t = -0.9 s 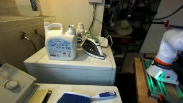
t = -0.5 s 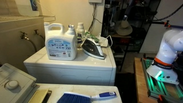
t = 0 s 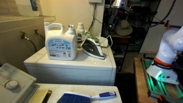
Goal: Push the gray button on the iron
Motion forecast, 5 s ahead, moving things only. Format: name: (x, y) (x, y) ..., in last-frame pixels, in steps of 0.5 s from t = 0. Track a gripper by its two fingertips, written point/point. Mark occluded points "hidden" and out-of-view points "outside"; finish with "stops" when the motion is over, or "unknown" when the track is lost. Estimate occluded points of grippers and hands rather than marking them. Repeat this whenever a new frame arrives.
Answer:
gripper: (114, 30)/(110, 30) (107, 35)/(102, 35) (106, 35)/(100, 35) (102, 38)/(98, 38) (98, 39)/(98, 39) (96, 41)/(96, 41) stops

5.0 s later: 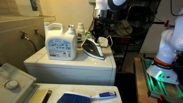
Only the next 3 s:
gripper: (96, 42)/(96, 42) (96, 41)/(96, 41) (98, 40)/(98, 40) (98, 36)/(98, 36) (101, 31)/(98, 31) (107, 24)/(102, 24) (114, 20)/(114, 20)

